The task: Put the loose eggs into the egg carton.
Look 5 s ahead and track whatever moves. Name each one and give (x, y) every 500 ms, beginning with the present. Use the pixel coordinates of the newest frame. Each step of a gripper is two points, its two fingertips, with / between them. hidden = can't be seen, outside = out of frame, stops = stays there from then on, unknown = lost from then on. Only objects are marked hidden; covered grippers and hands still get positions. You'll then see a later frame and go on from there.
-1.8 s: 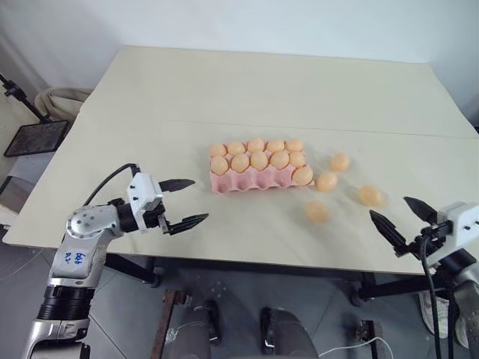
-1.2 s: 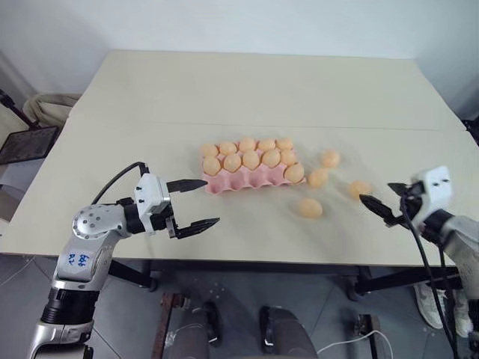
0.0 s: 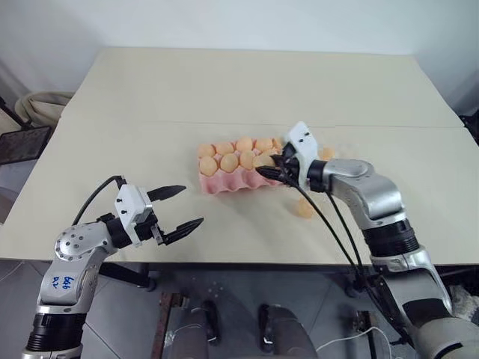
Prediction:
brown egg: (263, 163) (275, 171) (280, 172) (276, 172) (281, 173) (277, 172) hidden (276, 171) stops
brown egg: (305, 208) (313, 210) (314, 208) (311, 207) (315, 210) (303, 193) (255, 171) (256, 174) stops
brown egg: (326, 156) (335, 160) (335, 159) (330, 158) (337, 159) (332, 157) (328, 156) (331, 157) stops
left gripper: (186, 187)/(204, 218) (197, 184)/(213, 217) (207, 182)/(220, 215) (207, 183)/(218, 216) (200, 187)/(213, 220) (198, 188)/(212, 222) (189, 188)/(207, 219) (189, 186)/(207, 217) (194, 185)/(211, 216) (199, 184)/(215, 215) (199, 185)/(215, 216)
right gripper: (255, 169)/(270, 156) (296, 198)/(314, 177) (354, 228)/(379, 204) (359, 221)/(384, 197) (313, 218)/(332, 197) (293, 199)/(309, 185) (245, 177)/(261, 161) (252, 183)/(270, 159) (274, 182)/(295, 160) (297, 181)/(320, 162) (307, 180)/(330, 162)

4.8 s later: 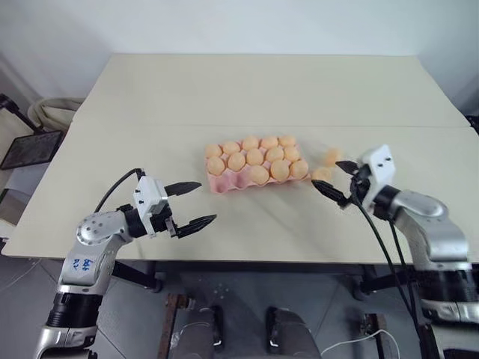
brown egg: (279, 171) (277, 170) (275, 170) (273, 170) hidden hidden hidden hidden hidden (268, 168) (267, 168)
brown egg: (259, 175) (257, 175) (255, 175) (253, 174) (252, 174) (250, 173) hidden hidden hidden (248, 173) (247, 173)
brown egg: (321, 176) (319, 174) (317, 171) (315, 168) (290, 167) (259, 165) (227, 165) (228, 169) (229, 174) (230, 177) (229, 178)
left gripper: (202, 184)/(217, 215) (198, 185)/(214, 216) (196, 186)/(213, 216) (194, 186)/(212, 217) (184, 187)/(204, 217) (173, 189)/(194, 217) (163, 189)/(186, 216) (180, 185)/(200, 213) (197, 181)/(214, 210) (208, 178)/(224, 209) (198, 183)/(216, 212)
right gripper: (311, 180)/(335, 162) (306, 179)/(328, 160) (304, 177)/(325, 157) (303, 176)/(323, 154) (275, 176)/(290, 155) (244, 174)/(255, 154) (212, 174)/(220, 155) (263, 181)/(280, 165) (314, 189)/(341, 175) (348, 187)/(380, 176) (317, 158)/(339, 149)

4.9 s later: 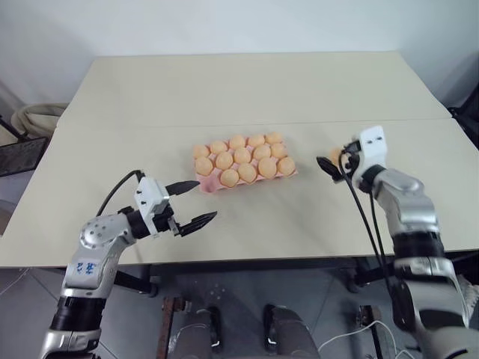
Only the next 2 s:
brown egg: (267, 168) (265, 168) (257, 168) (253, 167) (251, 166)
brown egg: (247, 173) (245, 173) (237, 173) hidden hidden
brown egg: (229, 178) (228, 178) (220, 179) (215, 179) (212, 180)
brown egg: (338, 156) (330, 157) (294, 156) (235, 166) (191, 183)
left gripper: (201, 182)/(217, 212) (188, 183)/(208, 212) (171, 177)/(195, 204) (151, 185)/(178, 208) (140, 190)/(170, 210)
right gripper: (317, 157)/(342, 150) (311, 159)/(327, 146) (281, 160)/(302, 150) (225, 173)/(243, 155) (181, 189)/(199, 166)

